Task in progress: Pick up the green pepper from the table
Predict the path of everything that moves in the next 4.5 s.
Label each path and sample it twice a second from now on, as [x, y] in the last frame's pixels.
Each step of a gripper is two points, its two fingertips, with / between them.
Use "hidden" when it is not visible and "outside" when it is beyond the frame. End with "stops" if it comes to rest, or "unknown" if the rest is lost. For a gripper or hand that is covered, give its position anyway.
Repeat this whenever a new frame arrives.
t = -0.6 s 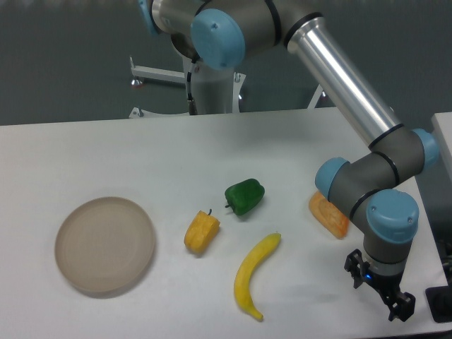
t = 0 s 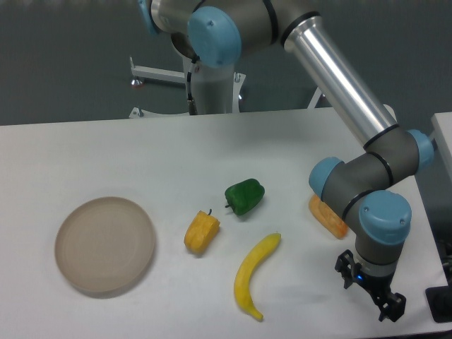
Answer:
green pepper: [244, 196] [244, 196] [244, 196] [244, 196] [244, 196] [244, 196] [244, 196] [242, 196] [253, 197] [285, 203]
gripper: [385, 317]/[351, 287] [359, 294]/[326, 264] [330, 247]/[298, 221] [304, 207]/[273, 184] [276, 188]/[248, 166] [270, 195]/[242, 172] [262, 202]/[236, 178] [254, 199]/[239, 187] [260, 198]/[251, 190] [297, 203]/[286, 194]

